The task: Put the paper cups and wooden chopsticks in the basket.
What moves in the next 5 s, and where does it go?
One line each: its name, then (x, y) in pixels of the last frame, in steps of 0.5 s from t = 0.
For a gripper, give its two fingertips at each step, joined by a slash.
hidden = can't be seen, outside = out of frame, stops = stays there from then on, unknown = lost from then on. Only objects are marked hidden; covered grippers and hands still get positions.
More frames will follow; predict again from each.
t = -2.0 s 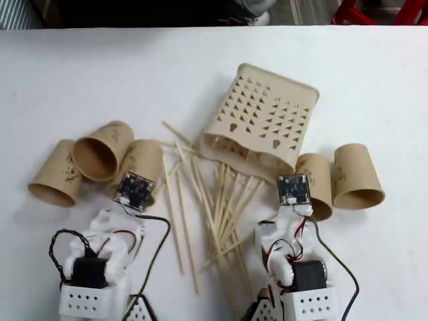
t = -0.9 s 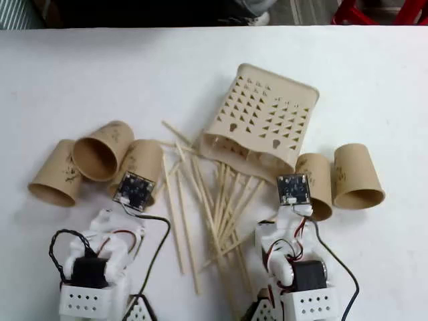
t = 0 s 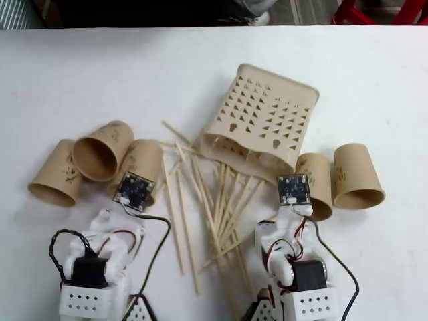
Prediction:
beige plastic basket: (259, 124) (259, 124) (259, 124) (259, 124) (259, 123) (258, 121) (257, 114) (258, 107) (262, 97) (278, 90) (280, 91)
right gripper: (277, 224)/(284, 223) (281, 211)/(290, 210) (282, 197)/(296, 193) (278, 182)/(301, 170) (275, 167)/(307, 147) (274, 154)/(307, 131) (276, 145)/(300, 127) (277, 132)/(295, 118) (278, 113)/(292, 103) (284, 85)/(301, 78) (260, 79)/(285, 66)

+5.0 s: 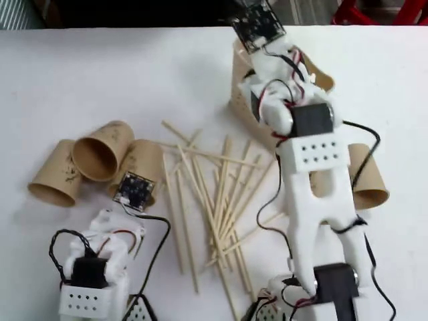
beige plastic basket: (280, 91) (281, 87) (281, 87) (272, 96) (262, 108) (249, 123) (247, 121) (253, 120) (259, 118) stops
pile of wooden chopsticks: (214, 204) (214, 204) (214, 204) (214, 204) (215, 207) (218, 218) stops
right gripper: (260, 79)/(285, 66) (243, 72)/(270, 60) (237, 79)/(254, 69) (230, 91)/(242, 81) (221, 104)/(230, 93) (212, 116)/(219, 103) (215, 111)/(224, 97) (221, 111)/(231, 94) (228, 110)/(239, 92) (258, 125)/(273, 106) (289, 149)/(307, 130)

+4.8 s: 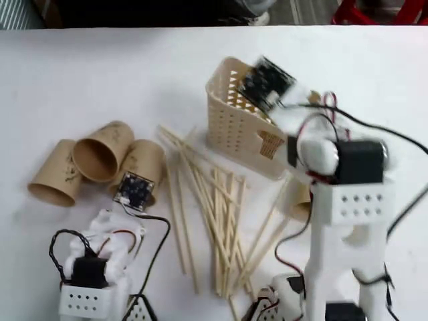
brown paper cup: (313, 190) (309, 192) (305, 195) (307, 192) (337, 171) (363, 144) (342, 111) (305, 88) (290, 91) (287, 108) (286, 111)
right gripper: (286, 139)/(303, 120) (294, 163)/(313, 145) (302, 188)/(323, 171) (314, 203)/(337, 187) (345, 179)/(363, 169) (377, 152)/(394, 144) (365, 112)/(379, 107) (330, 88)/(342, 87) (314, 89)/(326, 88) (318, 97)/(345, 97) (331, 128)/(360, 124)

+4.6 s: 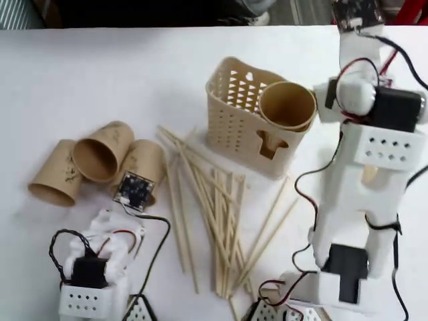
brown paper cup: (360, 177) (360, 177) (359, 177) (363, 178) (373, 182) (352, 150) (331, 118) (304, 92) (292, 96) (288, 104) (287, 107)
left gripper: (120, 221)/(127, 225) (120, 221)/(127, 225) (120, 221)/(127, 225) (120, 221)/(127, 225) (120, 221)/(127, 225) (120, 221)/(127, 225) (120, 221)/(127, 225) (120, 221)/(127, 225) (120, 221)/(127, 225) (120, 221)/(127, 225) (109, 212)/(117, 215)
right gripper: (319, 99)/(350, 99) (333, 136)/(362, 130) (348, 173)/(375, 161) (363, 194)/(385, 181) (381, 192)/(392, 185) (367, 157)/(380, 152) (354, 122)/(368, 120) (332, 90)/(347, 90) (316, 97)/(328, 96) (305, 111)/(330, 106) (277, 165)/(301, 154)

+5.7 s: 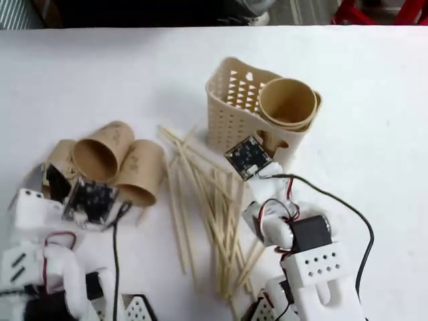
brown paper cup: (104, 151) (104, 152) (109, 149) (116, 141) (128, 103) (224, 100) (280, 111) (294, 110) (298, 104) (292, 103) (288, 102)
brown paper cup: (140, 173) (140, 173) (142, 173) (148, 173) (120, 172) (118, 172) hidden (118, 172) stops
brown paper cup: (58, 173) (58, 173) hidden hidden hidden hidden (70, 175) stops
left gripper: (43, 164)/(51, 166) (59, 146)/(87, 166) (84, 138)/(105, 155) (98, 136)/(108, 144) (100, 106)/(110, 114) (185, 92)/(197, 105) (247, 100)/(261, 111) (268, 101)/(280, 112) (265, 90)/(279, 99) (258, 73)/(278, 81) (224, 76)/(247, 86)
right gripper: (257, 209)/(277, 197) (257, 210)/(277, 198) (257, 213)/(276, 201) (251, 223)/(270, 209) (247, 228)/(265, 213) (247, 228)/(265, 213) (247, 228)/(265, 213) (247, 228)/(265, 213) (243, 232)/(259, 215) stops

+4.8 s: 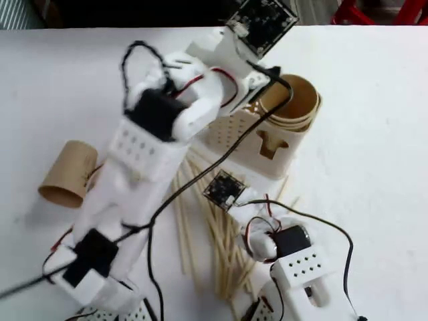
brown paper cup: (118, 172) (118, 172) (118, 172) (118, 172) (118, 170) (130, 154) (145, 134) (202, 118) (259, 113) (285, 105) (296, 99)
left gripper: (253, 63)/(278, 71) (179, 96)/(200, 109) (104, 130)/(122, 147) (85, 171)/(111, 193) (87, 175)/(111, 190) (101, 157)/(119, 168) (116, 135)/(128, 144) (164, 116)/(176, 125) (225, 106)/(237, 117) (252, 98)/(264, 109) (264, 77)/(282, 87)

